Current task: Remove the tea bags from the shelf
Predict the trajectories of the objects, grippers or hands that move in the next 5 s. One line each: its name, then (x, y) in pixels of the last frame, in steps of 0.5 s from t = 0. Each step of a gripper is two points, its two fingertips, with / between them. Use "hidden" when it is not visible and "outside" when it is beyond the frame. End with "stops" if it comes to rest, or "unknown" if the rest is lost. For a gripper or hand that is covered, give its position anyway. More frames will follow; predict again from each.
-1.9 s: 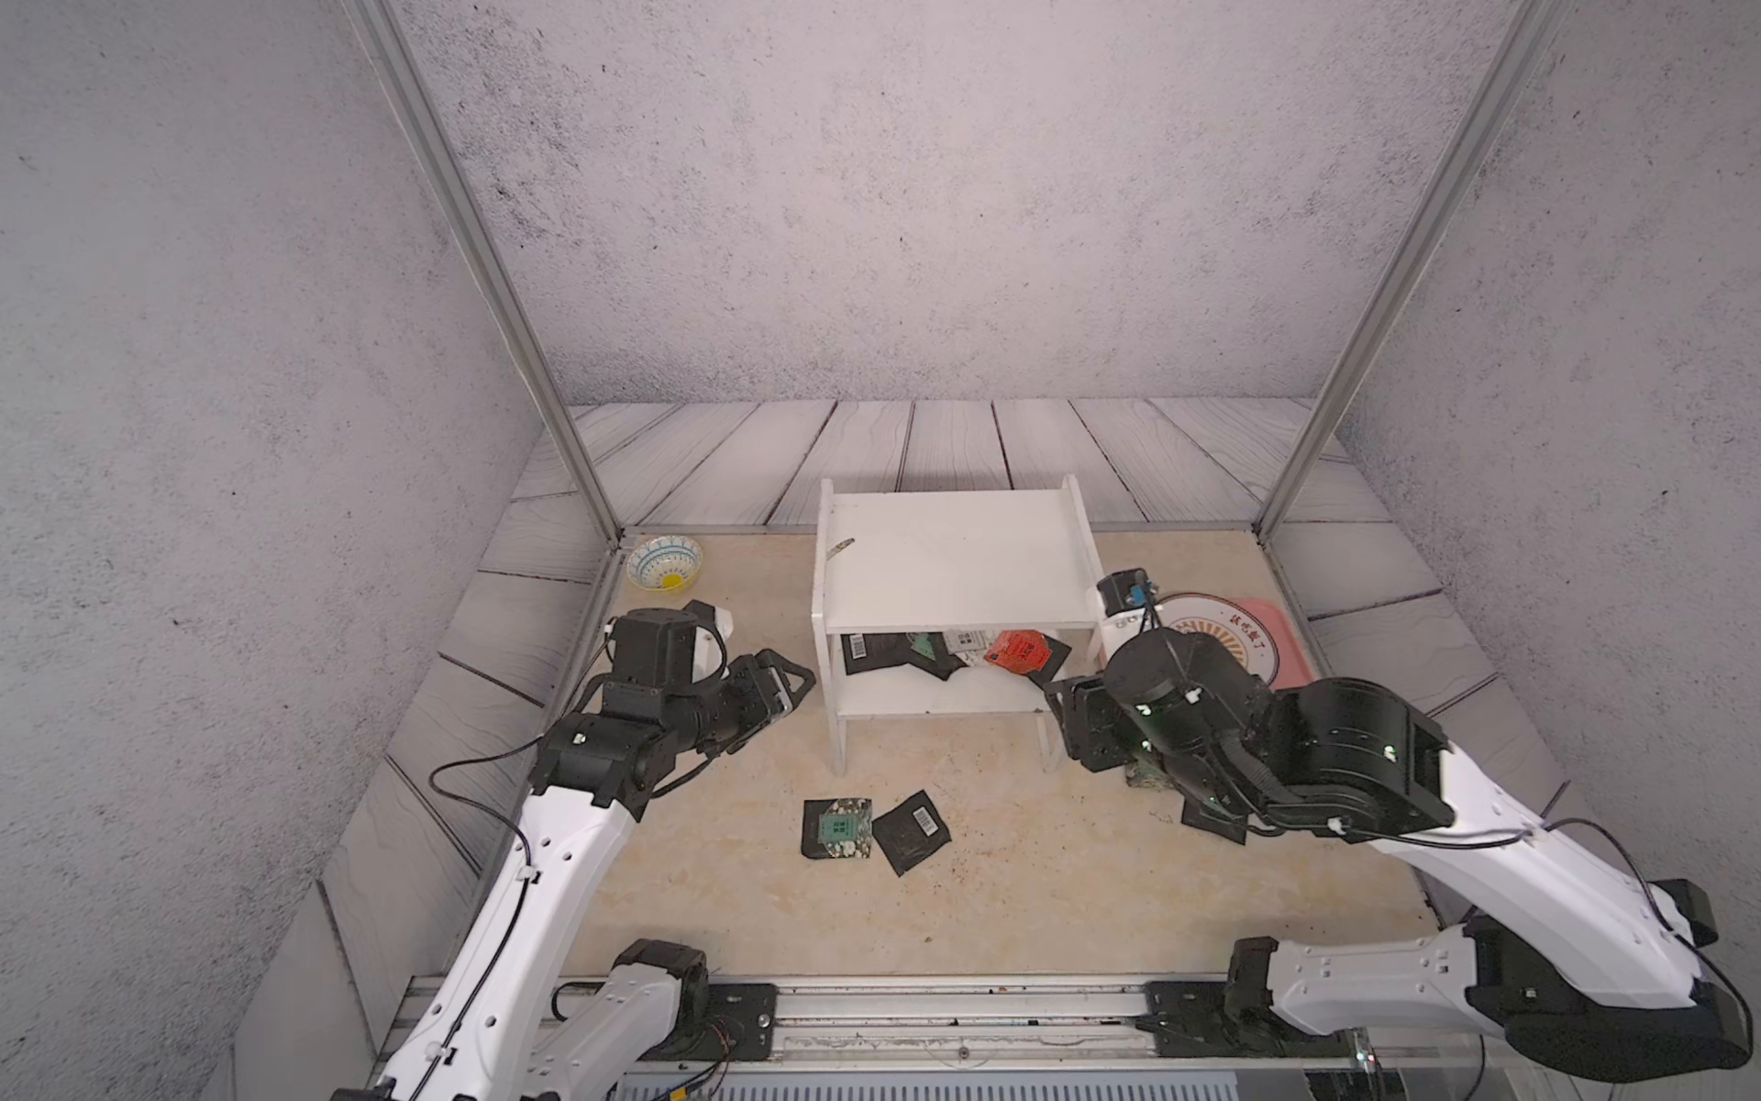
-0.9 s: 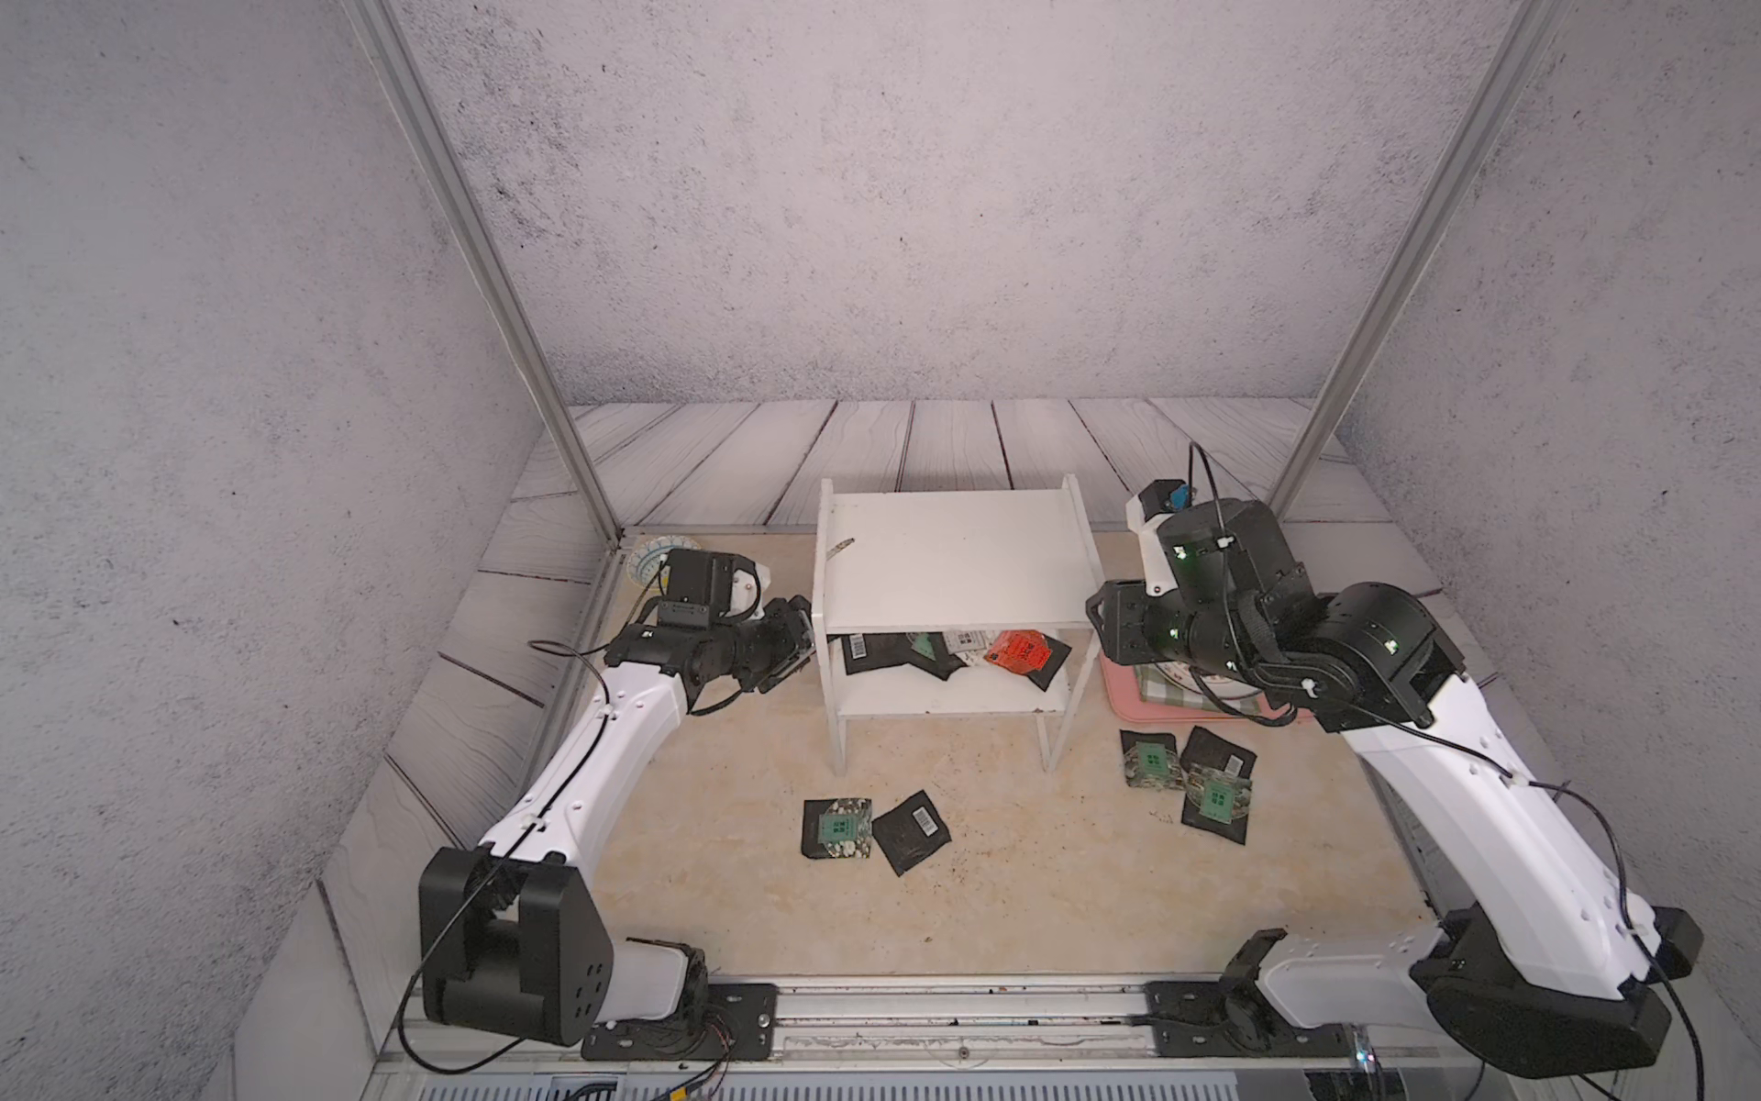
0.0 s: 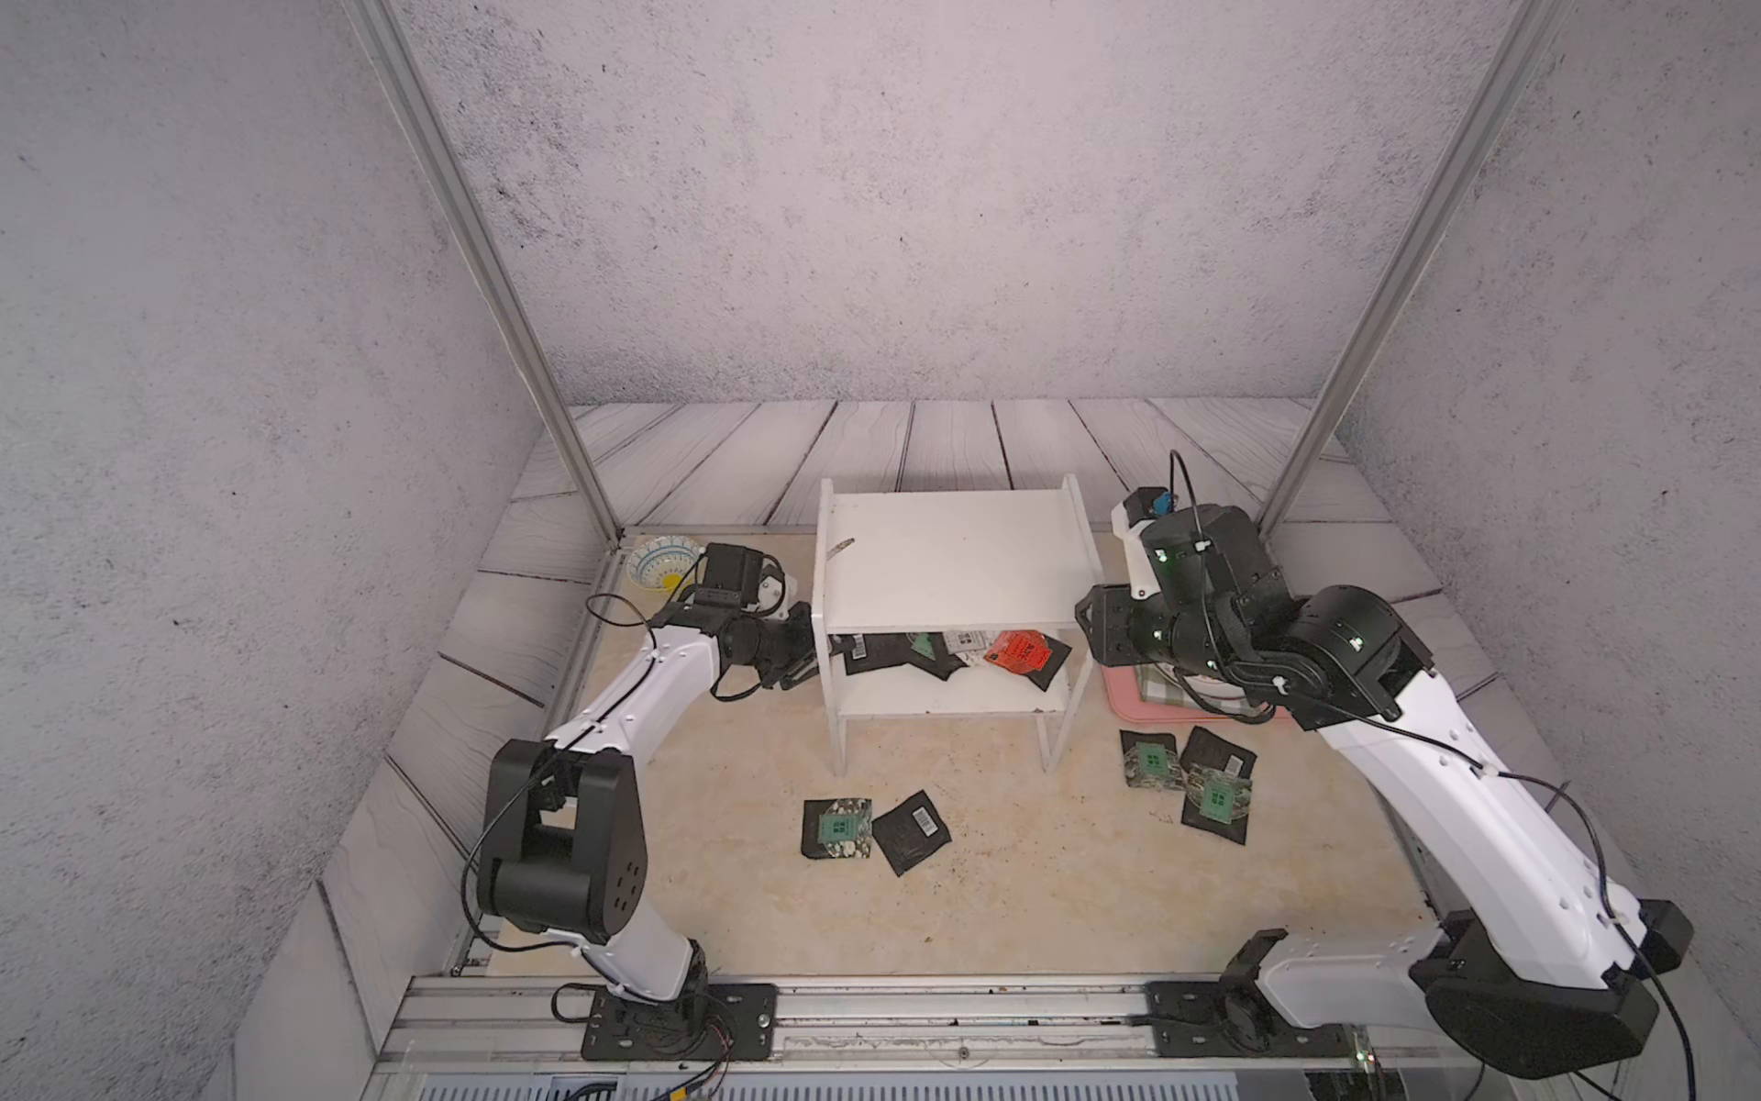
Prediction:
black tea bag with barcode: (872, 647) (867, 652) (864, 655) (864, 655) (864, 655) (851, 664) (821, 703) (788, 748) (763, 789) (765, 814) (765, 820)
robot's left gripper: (830, 662)/(855, 642) (828, 664)/(843, 653) (816, 674)/(836, 660) (816, 666)/(845, 644) (830, 671)/(850, 656) (824, 668)/(825, 667) (794, 670)/(795, 670) (757, 723)/(758, 722) (751, 792)/(752, 791) (748, 818)/(750, 817) (736, 828)/(752, 810)

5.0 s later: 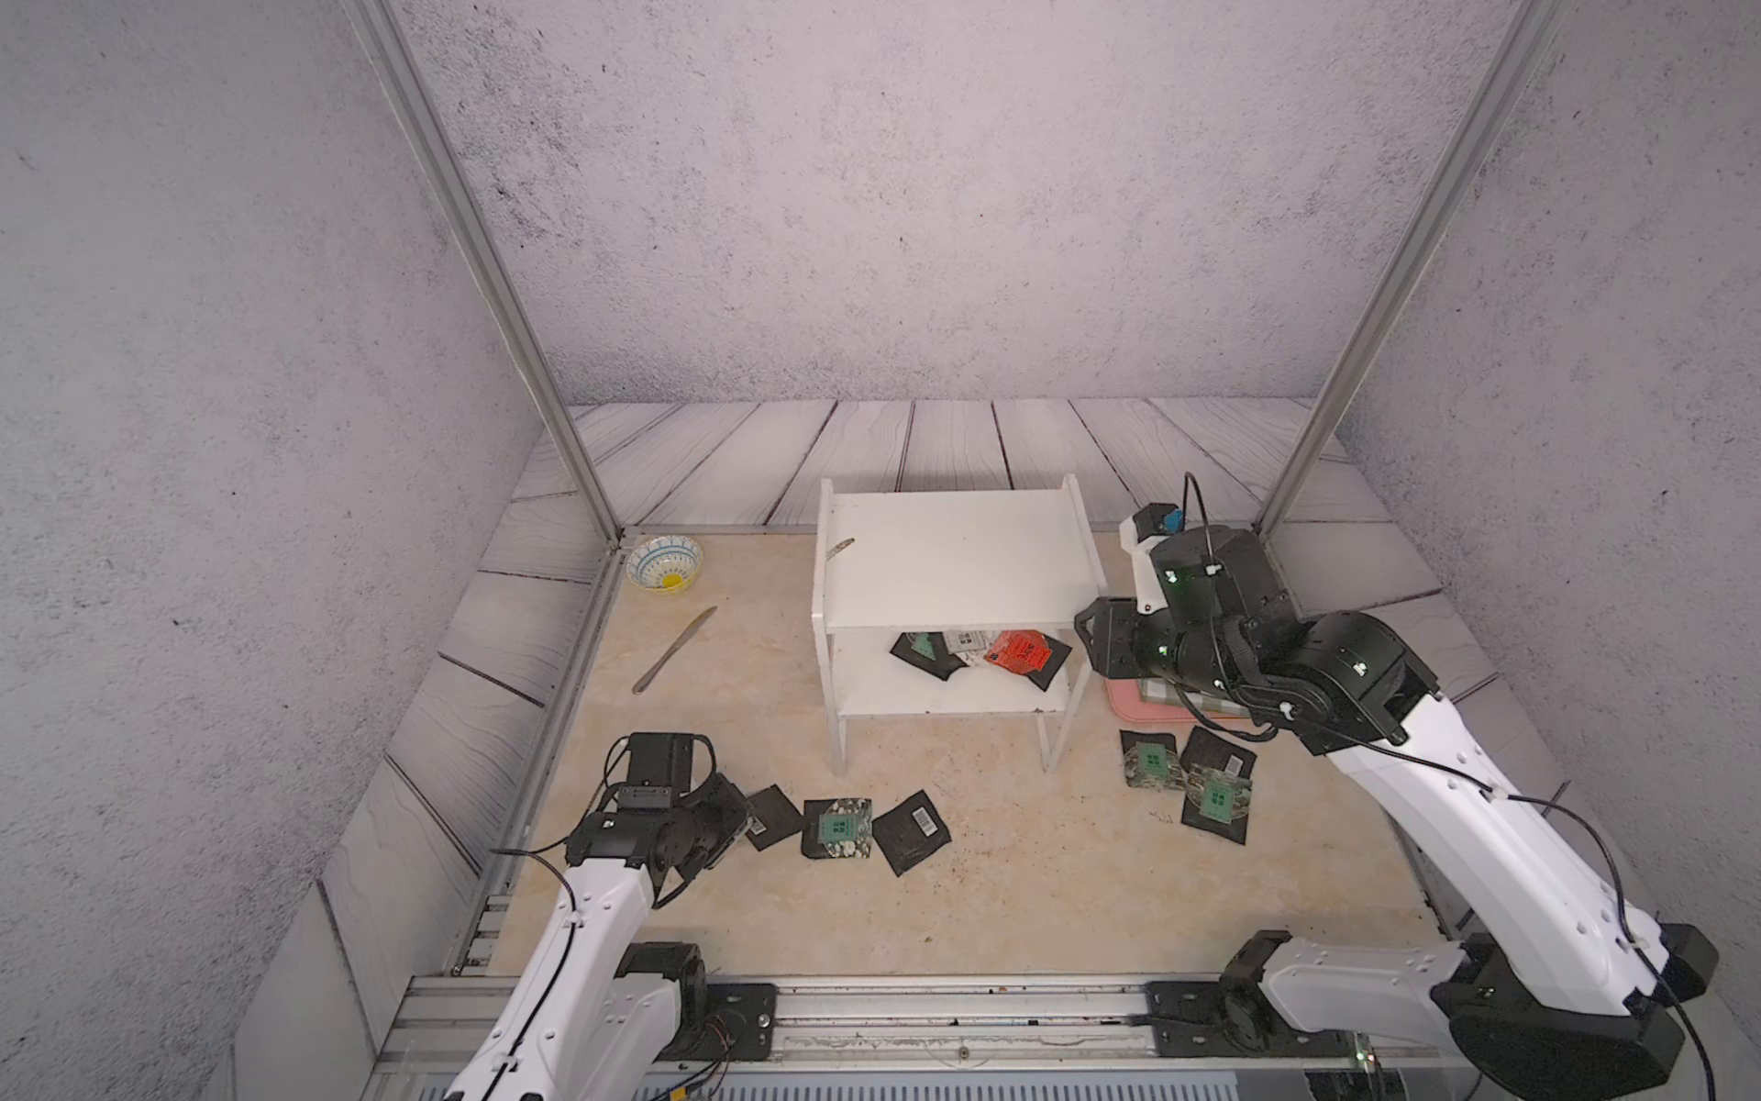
robot's left gripper: (736, 828)/(752, 810) (721, 824)/(747, 796) (724, 780)/(755, 752) (732, 732)/(766, 709) (738, 673)/(771, 653) (753, 626)/(790, 606) (772, 615)/(809, 596) stops
robot's right gripper: (1079, 620)/(1115, 620) (1078, 621)/(1115, 620) (1082, 613)/(1125, 613) (1093, 610)/(1144, 610) (1118, 604)/(1172, 608) (1163, 586)/(1212, 613) (1110, 605)/(1141, 636) (1063, 627)/(1091, 657) (1037, 644)/(1059, 666) (1043, 648)/(1055, 659) (1070, 646)/(1072, 648)

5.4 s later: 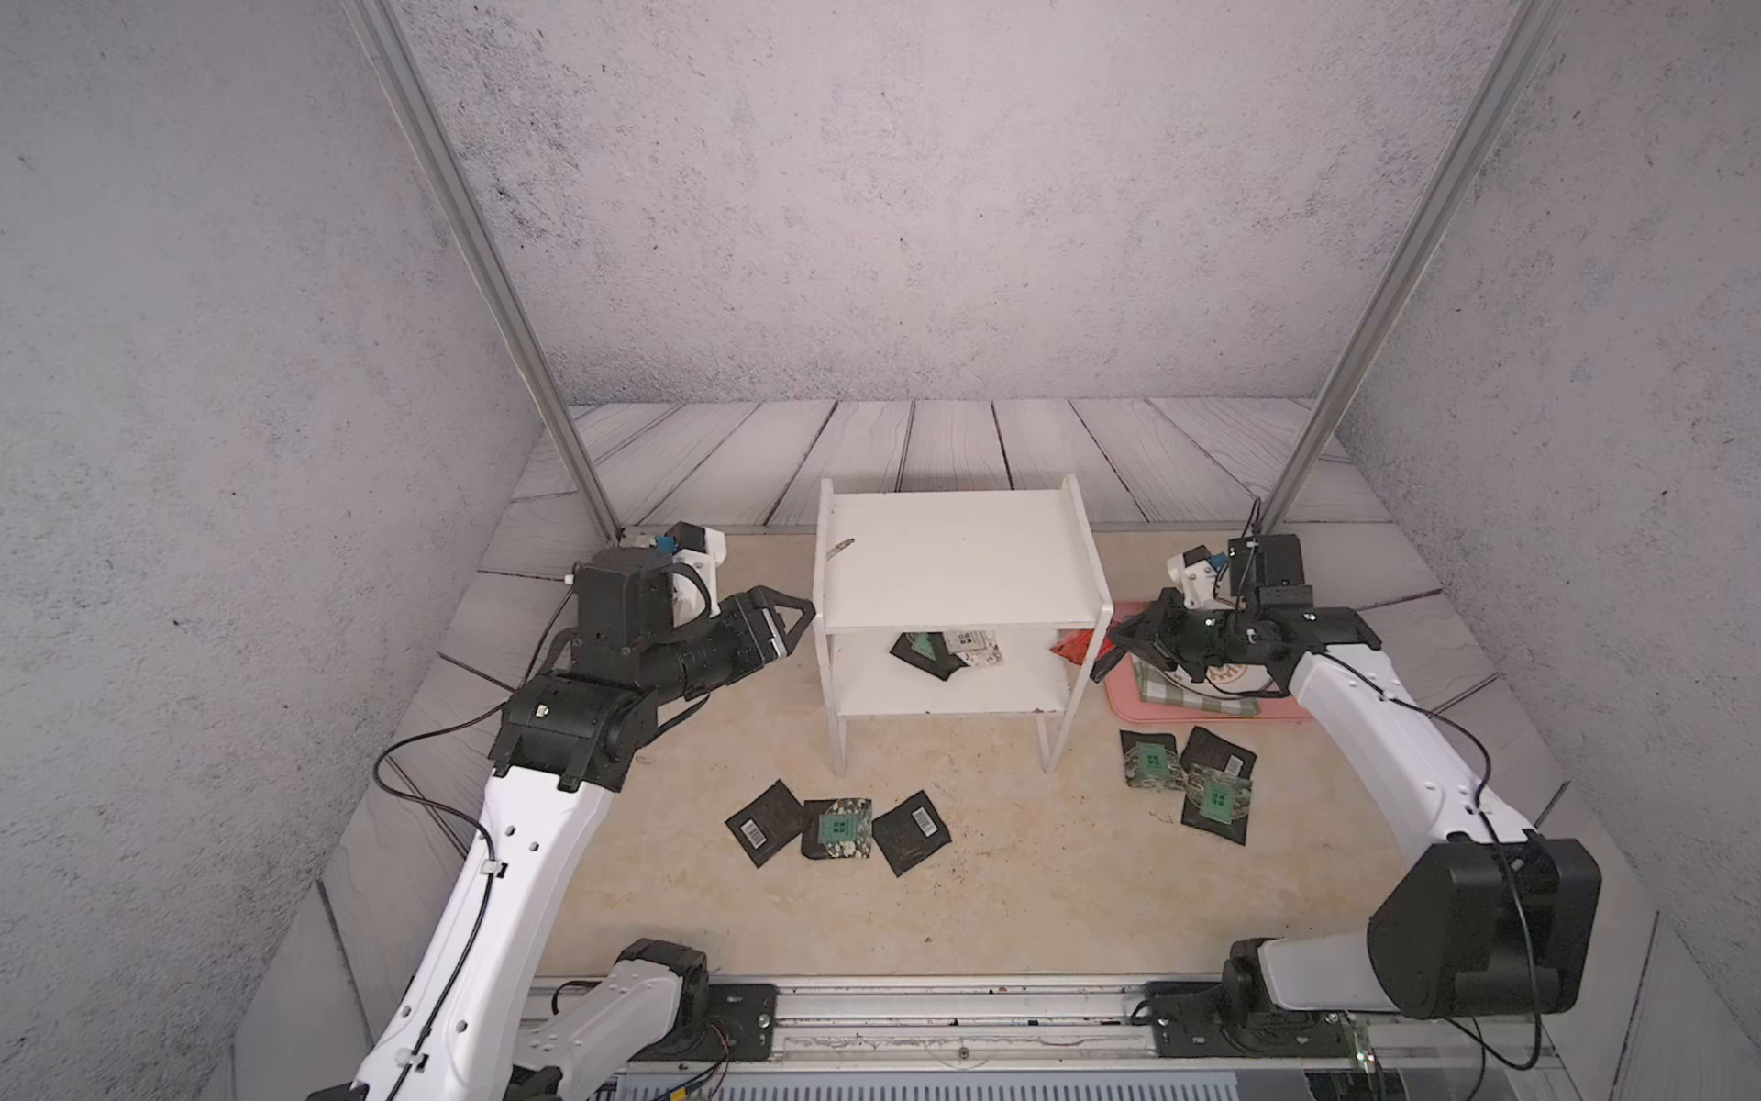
red and black tea bag: (1092, 650) (1146, 705) (1153, 789) (1153, 831) stops
robot's left gripper: (780, 627)/(812, 609) (774, 635)/(809, 617) (768, 677)/(803, 660) (768, 696)/(803, 678) (768, 700)/(803, 681) (768, 700)/(803, 682) (767, 700)/(802, 682) (766, 708)/(801, 690) (765, 708)/(800, 687) (767, 696)/(802, 669) (788, 683)/(823, 655)
robot's right gripper: (1112, 635)/(1113, 635) (1178, 695)/(1178, 696) (1170, 794)/(1170, 795) (1171, 827)/(1173, 829) (1172, 833)/(1182, 844) (1168, 831)/(1192, 858) (1177, 819)/(1206, 851) (1173, 783)/(1202, 813) (1166, 722)/(1193, 749) (1152, 676)/(1178, 704) (1127, 659)/(1153, 687)

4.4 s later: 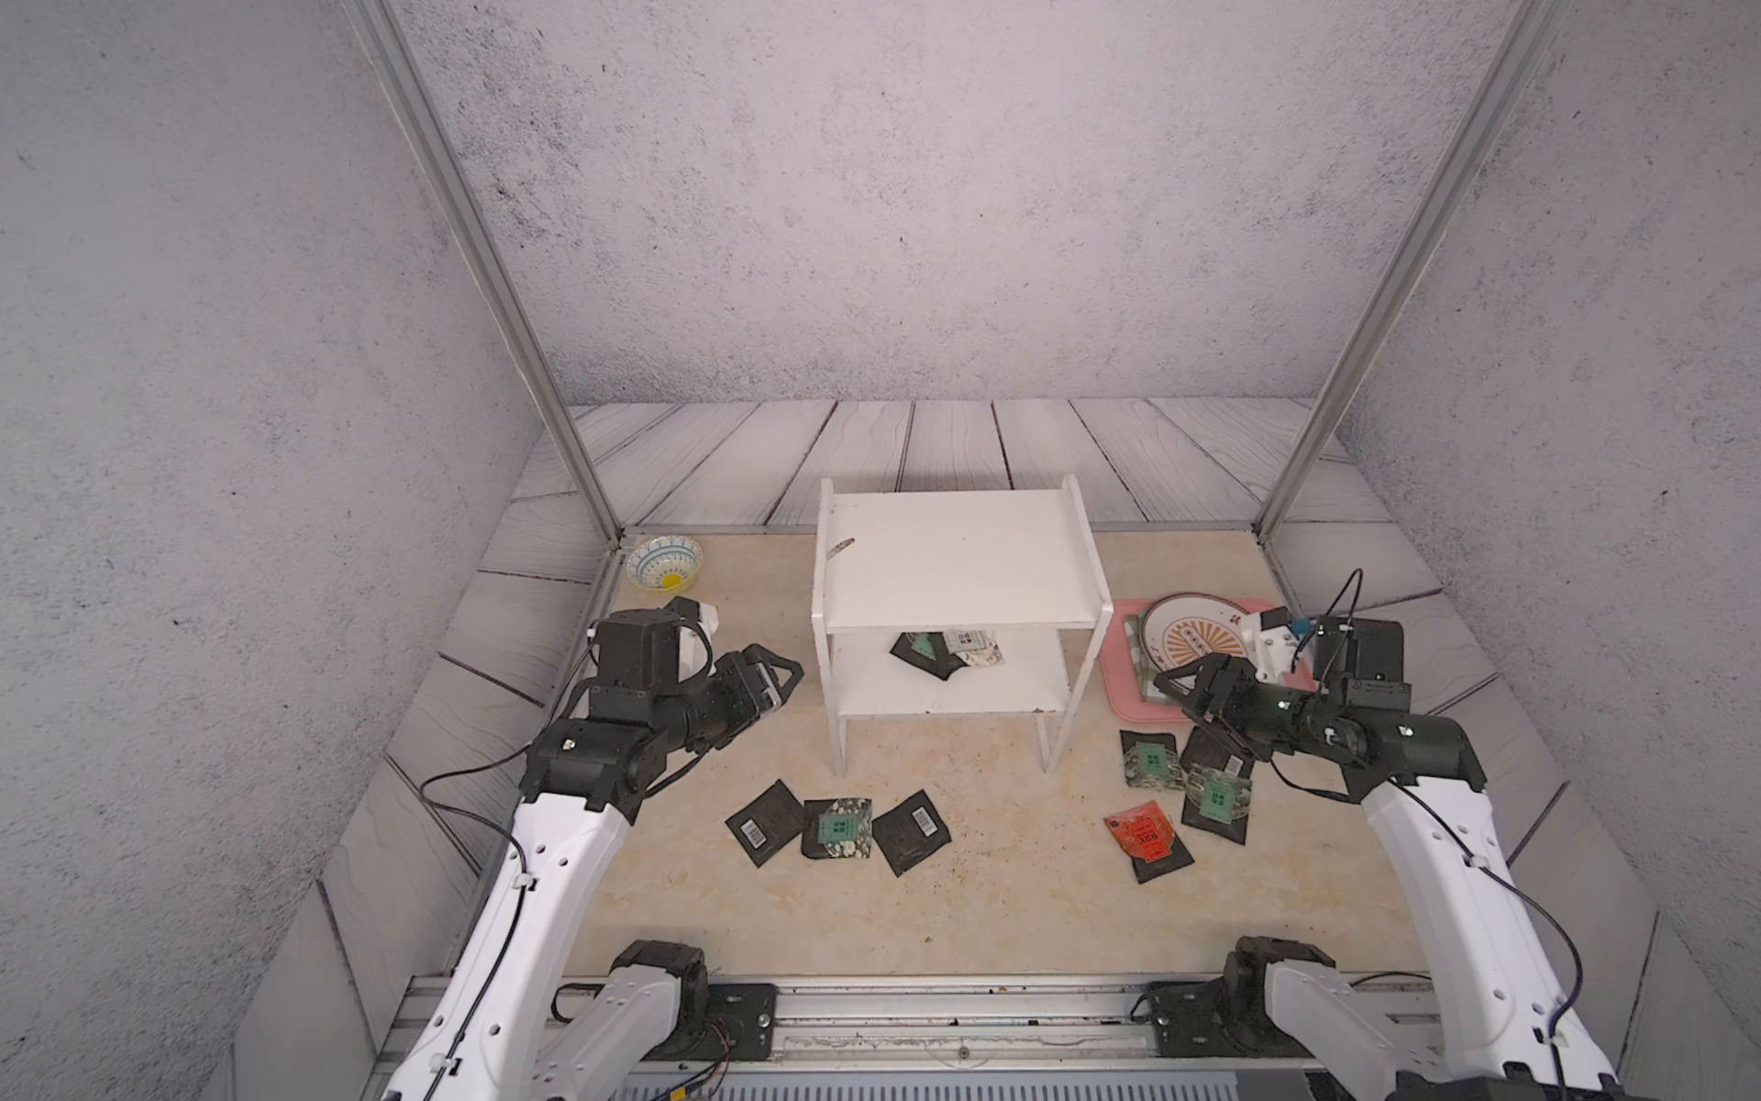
black and white tea bag: (974, 644) (974, 644) (974, 644) (974, 644) (974, 644) (974, 644) (974, 644) (974, 644) (976, 647) (986, 656) (998, 671)
robot's left gripper: (763, 696)/(799, 670) (783, 685)/(817, 657) (798, 678)/(832, 651) (796, 673)/(830, 647) (794, 684)/(828, 659) (795, 691)/(828, 665) stops
robot's right gripper: (1157, 680)/(1183, 706) (1135, 664)/(1160, 693) (1124, 668)/(1157, 689) (1074, 764)/(1132, 738) (985, 823)/(1022, 743) (948, 792)/(972, 712) (946, 745)/(973, 673) (932, 723)/(960, 654) (930, 722)/(957, 655) (945, 732)/(971, 673) (959, 733)/(975, 697)

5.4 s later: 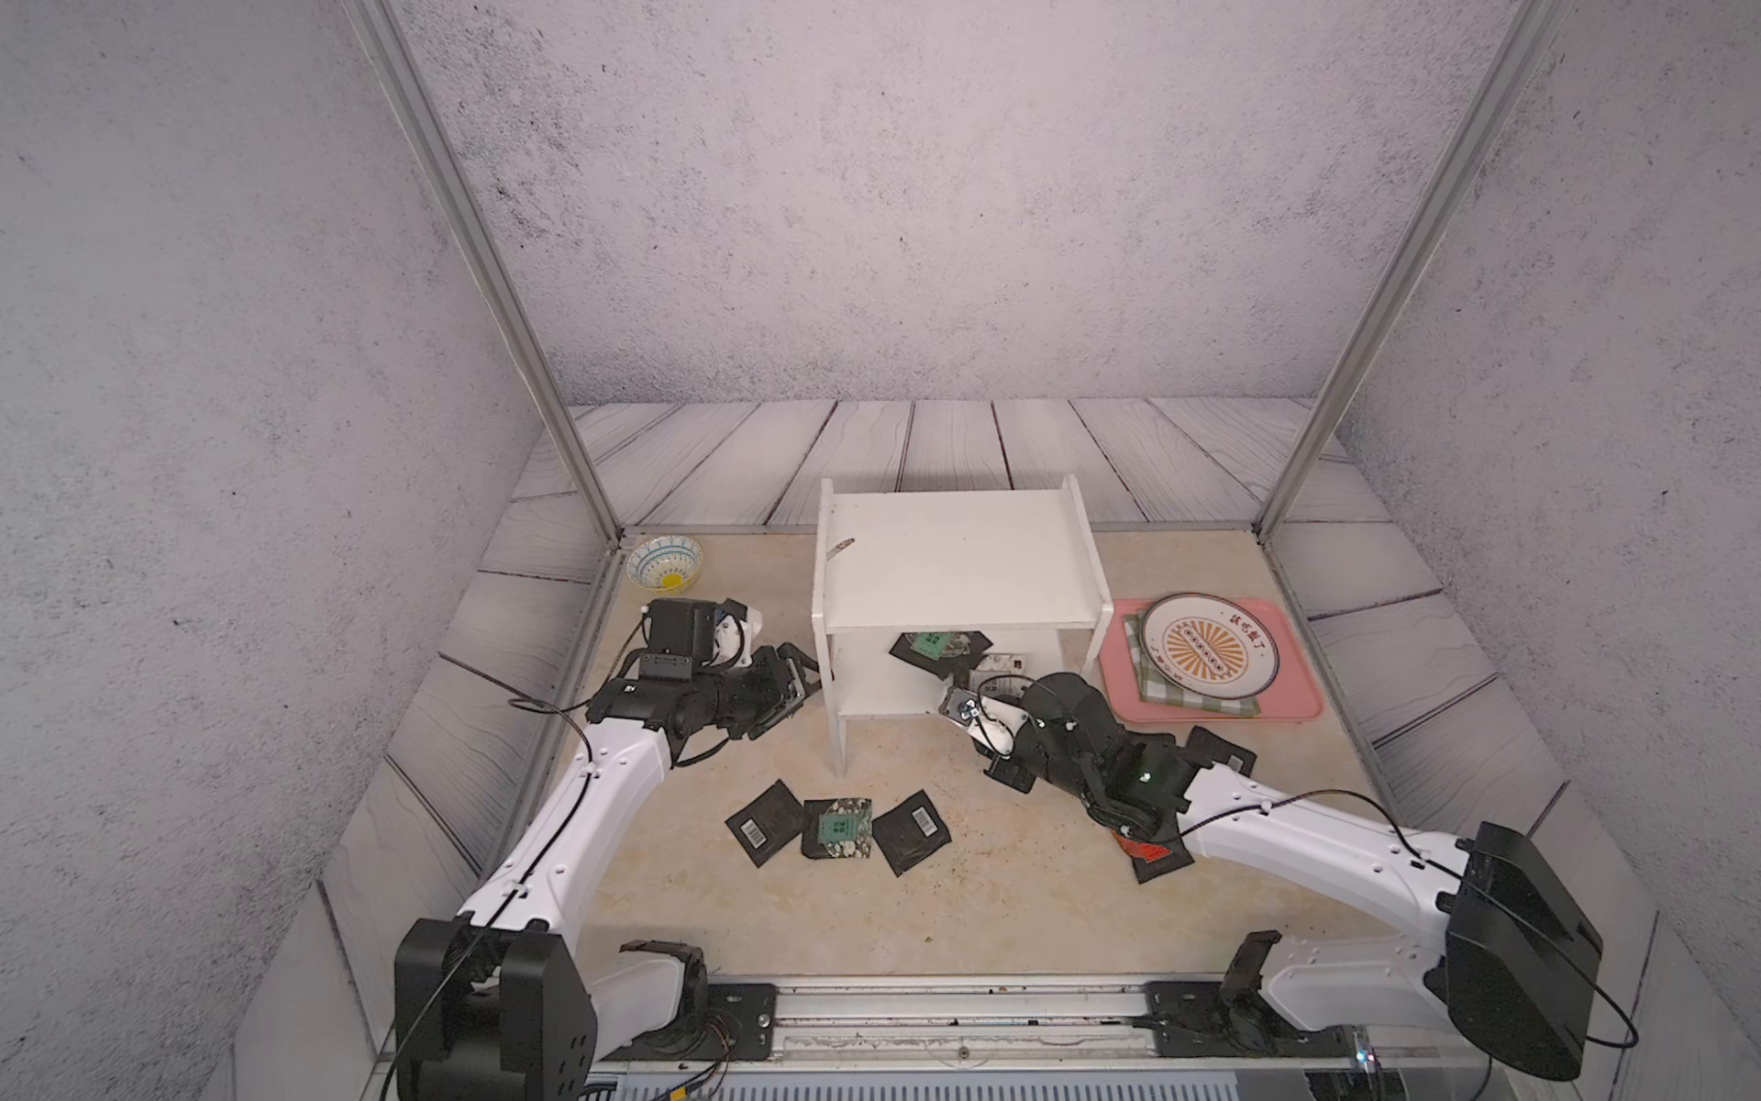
black and white tea bag: (1004, 683) (1015, 765) (1015, 787) (1013, 789) (1012, 797) (1010, 810) (1010, 810) (1009, 810) (1007, 817) hidden (1007, 817)
robot's right gripper: (967, 726)/(975, 709) (977, 731)/(979, 728) (977, 738)/(988, 715) (999, 799)/(1022, 772) (993, 804)/(1021, 785) (983, 799)/(1013, 783) (986, 808)/(1017, 796) (977, 828)/(1006, 818) (961, 860)/(988, 847) (947, 867)/(975, 851) (956, 811)/(996, 769)

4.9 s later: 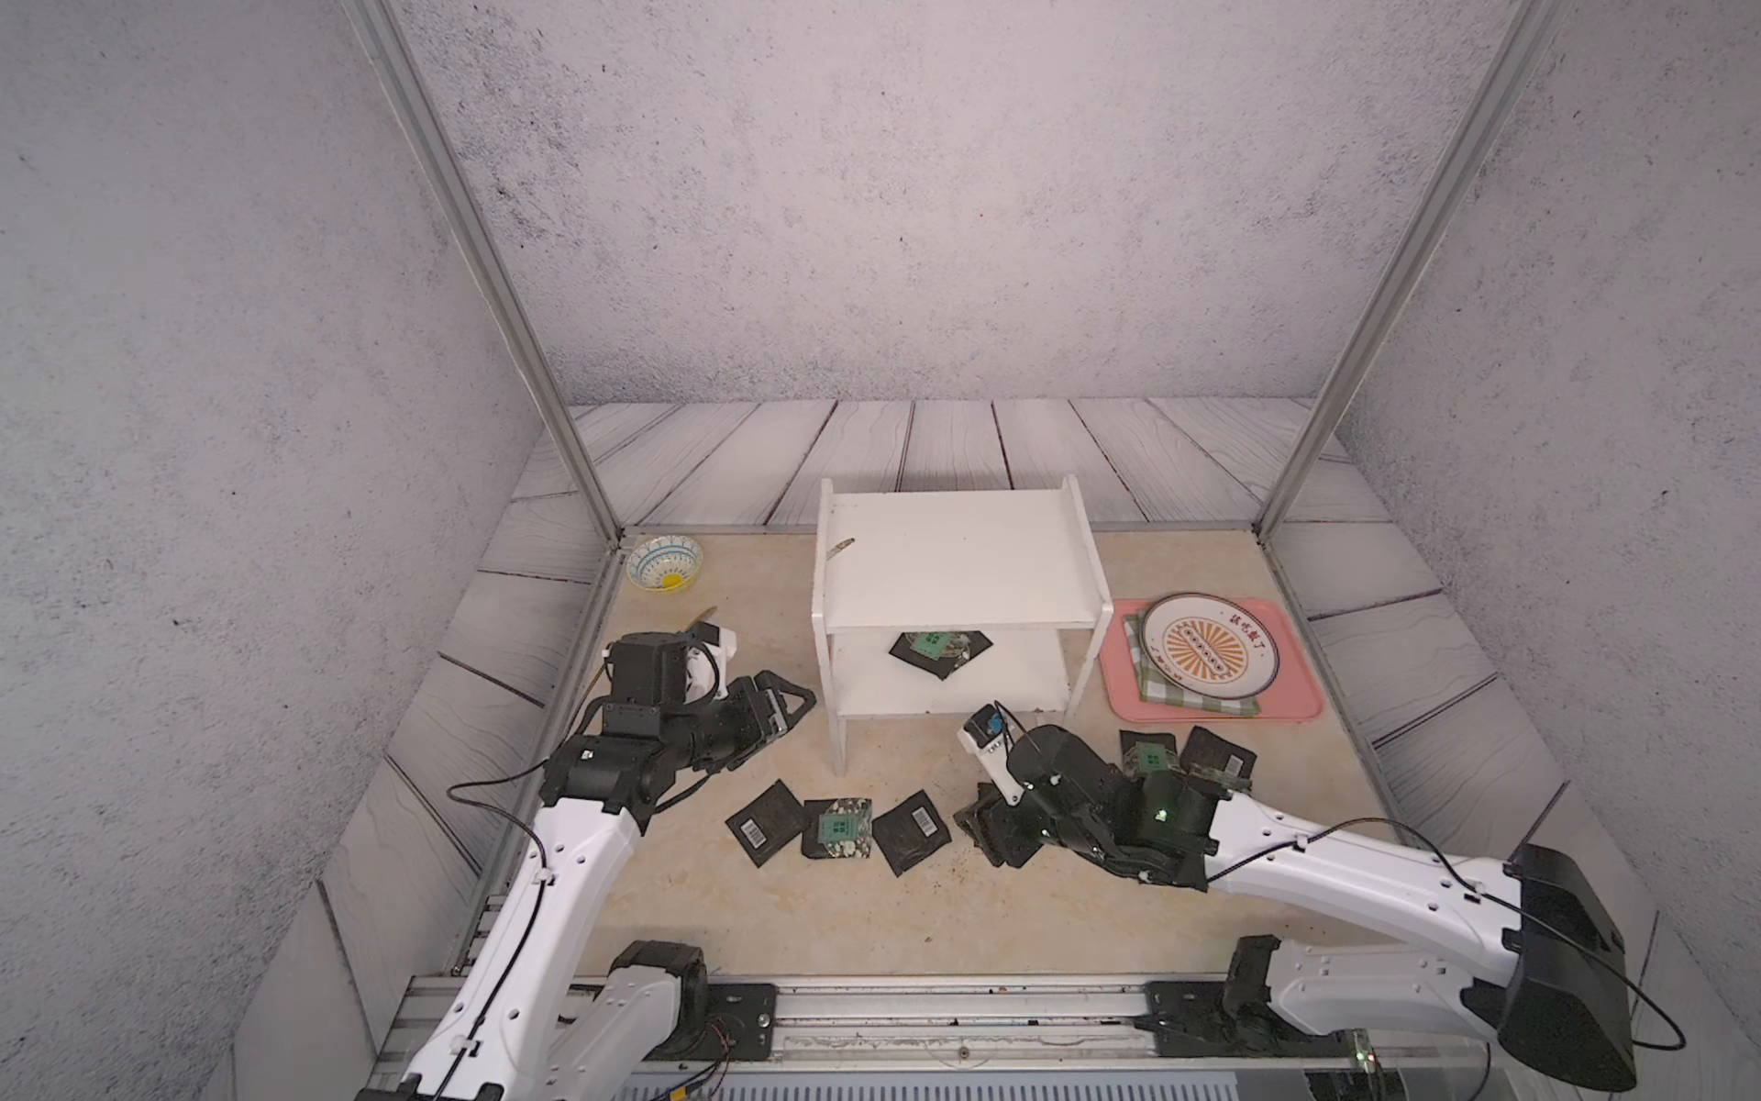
robot's right gripper: (957, 818)/(995, 785) (941, 797)/(977, 722) (918, 750)/(948, 676) (916, 722)/(947, 653) (906, 721)/(934, 656) (905, 739)/(929, 682) (926, 738)/(944, 699) (925, 750)/(946, 700) (918, 740)/(941, 678) (901, 727)/(922, 670) (910, 724)/(922, 694)

